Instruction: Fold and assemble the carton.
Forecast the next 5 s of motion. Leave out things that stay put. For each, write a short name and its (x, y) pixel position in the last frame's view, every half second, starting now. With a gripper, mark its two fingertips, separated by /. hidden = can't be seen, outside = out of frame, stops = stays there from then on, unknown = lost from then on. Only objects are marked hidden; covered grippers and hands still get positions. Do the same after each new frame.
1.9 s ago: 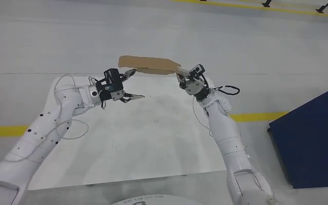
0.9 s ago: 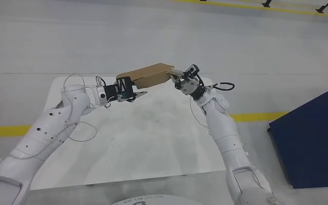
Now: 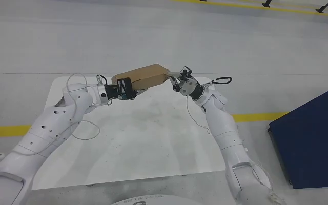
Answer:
brown cardboard carton: (141, 77) (142, 78) (143, 73) (140, 59) (135, 61) (137, 64) (138, 65) (137, 67) (140, 68) (145, 72) (149, 83)
left gripper: (142, 80)/(148, 89) (140, 78)/(143, 85) (141, 72)/(144, 78) (143, 67)/(146, 64) (137, 66)/(138, 63) (142, 70)/(143, 68) (143, 71)/(146, 69) (145, 73)/(147, 71) (146, 72)/(148, 70) (147, 72)/(149, 69) (150, 80)/(152, 78)
right gripper: (167, 72)/(166, 74) (170, 68)/(167, 72) (178, 62)/(166, 74) (187, 57)/(162, 83) (195, 54)/(167, 78) (184, 52)/(159, 79) (183, 51)/(158, 78) (181, 51)/(157, 78) (182, 52)/(157, 78) (182, 51)/(158, 78) (178, 46)/(156, 76)

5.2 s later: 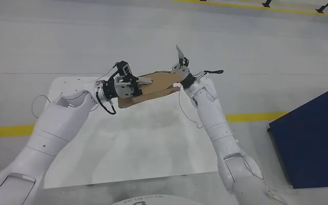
brown cardboard carton: (151, 87) (151, 85) (148, 81) (143, 75) (138, 70) (135, 69) (138, 73) (140, 77) (140, 78) (140, 79) (136, 80)
left gripper: (152, 83)/(153, 81) (148, 76)/(149, 73) (145, 71)/(146, 69) (140, 68)/(142, 65) (134, 65)/(136, 63) (132, 63)/(134, 61) (136, 65)/(137, 63) (140, 67)/(140, 65) (140, 68)/(141, 65) (141, 68)/(141, 66) (138, 68)/(138, 66)
right gripper: (177, 45)/(155, 76) (173, 51)/(154, 82) (172, 52)/(153, 82) (173, 51)/(153, 81) (177, 49)/(154, 79) (169, 53)/(151, 83) (160, 64)/(146, 92) (153, 74)/(142, 100) (152, 75)/(141, 102) (151, 77)/(141, 104) (153, 75)/(143, 103)

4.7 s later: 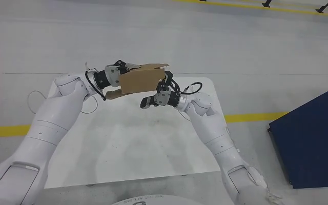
brown cardboard carton: (140, 80) (134, 79) (130, 78) (133, 81) (134, 82) (133, 80) (133, 78) (132, 78) (132, 78) (132, 78) (132, 80)
left gripper: (141, 69)/(141, 66) (135, 68)/(136, 66) (131, 68)/(132, 65) (135, 71)/(135, 69) (136, 71)/(136, 69) (135, 69)/(135, 67) (134, 68)/(134, 65) (133, 67)/(134, 65) (133, 67)/(133, 64) (133, 68)/(133, 65) (134, 69)/(134, 67)
right gripper: (151, 77)/(140, 105) (155, 73)/(146, 102) (154, 79)/(145, 108) (152, 77)/(143, 106) (152, 76)/(143, 105) (154, 74)/(145, 103) (156, 72)/(147, 102) (157, 71)/(147, 101) (158, 70)/(147, 100) (161, 69)/(149, 100) (164, 70)/(150, 101)

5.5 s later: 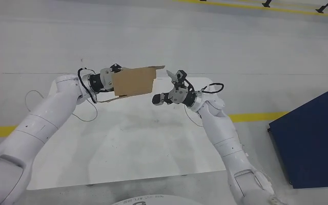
brown cardboard carton: (133, 82) (135, 90) (131, 89) (133, 89) (134, 88) (131, 87) (126, 82) (124, 81) (124, 82) (125, 84) (127, 89)
left gripper: (134, 71)/(135, 69) (138, 80)/(139, 78) (138, 79)/(138, 76) (138, 79)/(139, 77) (138, 77)/(139, 75) (135, 75)/(135, 73) (128, 70)/(129, 68) (126, 70)/(126, 67) (124, 71)/(124, 68) (125, 73)/(124, 71) (128, 78)/(128, 76)
right gripper: (167, 70)/(152, 101) (162, 72)/(151, 104) (154, 81)/(148, 112) (149, 89)/(147, 117) (150, 89)/(147, 115) (166, 86)/(156, 114) (164, 85)/(155, 115) (162, 85)/(154, 115) (162, 85)/(153, 114) (162, 83)/(153, 113) (159, 79)/(150, 110)

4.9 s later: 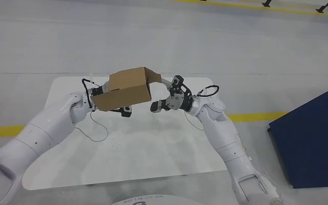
brown cardboard carton: (128, 89) (127, 88) (128, 90) (130, 94) (132, 97) (134, 100) (135, 100) (134, 100) (142, 112) (149, 124) (154, 129)
left gripper: (129, 78)/(128, 76) (128, 77)/(127, 75) (129, 79)/(128, 76) (132, 84)/(132, 81) (136, 88)/(135, 85) (139, 91)/(139, 89) (139, 91)/(138, 88) (138, 91)/(138, 89) (148, 103)/(148, 95) (151, 109)/(147, 86) (138, 97)/(124, 60)
right gripper: (160, 78)/(151, 109) (155, 84)/(149, 114) (163, 80)/(154, 111) (161, 85)/(153, 116) (156, 92)/(152, 122) (152, 98)/(152, 126) (154, 96)/(153, 124) (169, 93)/(163, 122) (177, 94)/(167, 123) (173, 94)/(166, 123) (164, 89)/(160, 119)

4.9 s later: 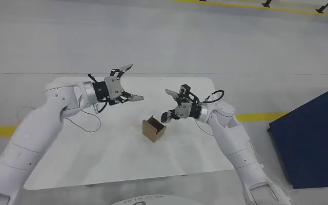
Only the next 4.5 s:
brown cardboard carton: (154, 129) (154, 129) (154, 129) (154, 129) (154, 129) (154, 129) (154, 129) (153, 130) (147, 133) (141, 135)
left gripper: (144, 98)/(133, 64) (136, 96)/(120, 59) stops
right gripper: (165, 90)/(161, 120) (164, 97)/(164, 128) (157, 106)/(165, 133) (150, 103)/(159, 130) (143, 99)/(153, 126) (149, 96)/(156, 122) (157, 93)/(163, 119) (162, 93)/(166, 118) (149, 107)/(158, 130) (143, 110)/(154, 130)

